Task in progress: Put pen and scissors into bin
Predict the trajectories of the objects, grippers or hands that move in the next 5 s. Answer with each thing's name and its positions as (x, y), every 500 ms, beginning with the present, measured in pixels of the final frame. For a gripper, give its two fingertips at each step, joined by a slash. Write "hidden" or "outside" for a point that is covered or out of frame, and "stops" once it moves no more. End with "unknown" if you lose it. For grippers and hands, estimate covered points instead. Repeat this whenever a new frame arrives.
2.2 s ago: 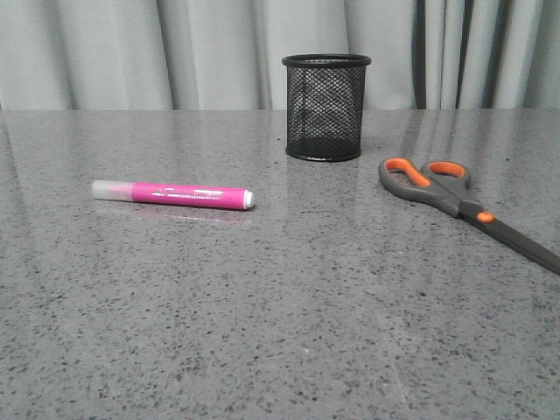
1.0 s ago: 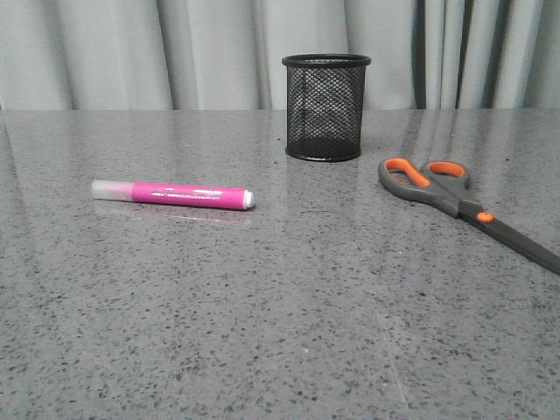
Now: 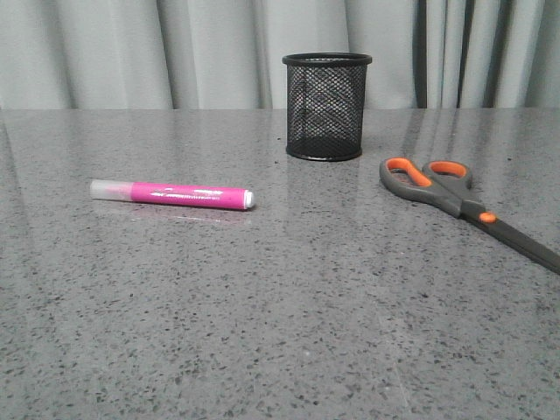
pink pen: (172, 194) (172, 194) (172, 194) (172, 194) (172, 194) (172, 194) (181, 164) (254, 59) (332, 10) (339, 7) (338, 48)
robot's left gripper: outside outside outside outside/(13, 61) (158, 134)/(148, 162) (186, 185)/(176, 211) (181, 196)/(178, 202) outside (347, 16)/(354, 15) outside (368, 24)/(376, 22)

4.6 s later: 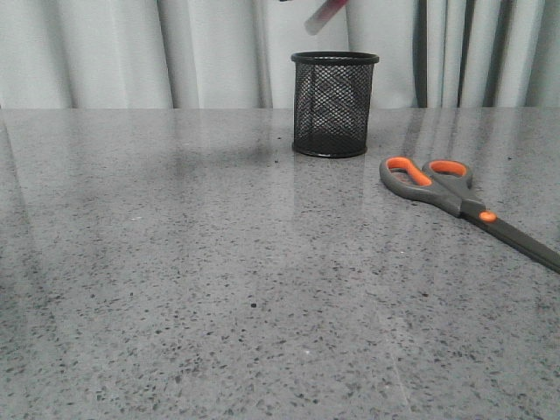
pink pen: (335, 5) (338, 58) (340, 90) stops
robot's left gripper: outside (368, 24)/(379, 21) outside outside outside outside stops
robot's right gripper: outside outside outside outside outside (449, 110)/(495, 111) (453, 178)/(506, 167) (427, 202)/(478, 188) (420, 199)/(470, 185) stops

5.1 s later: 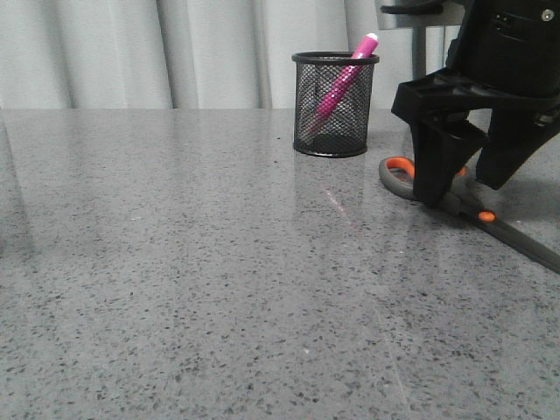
gray and orange scissors: (460, 204) (460, 201) (459, 198) (451, 175) (414, 69) (359, 6) (336, 34) (335, 55) (327, 59) (314, 64) (314, 64)
robot's right gripper: (423, 199)/(472, 185) (424, 201)/(474, 186) (425, 213)/(466, 201) (440, 167)/(460, 161) outside outside (304, 3)/(322, 3) (311, 40)/(330, 38) (304, 39)/(336, 37) outside outside

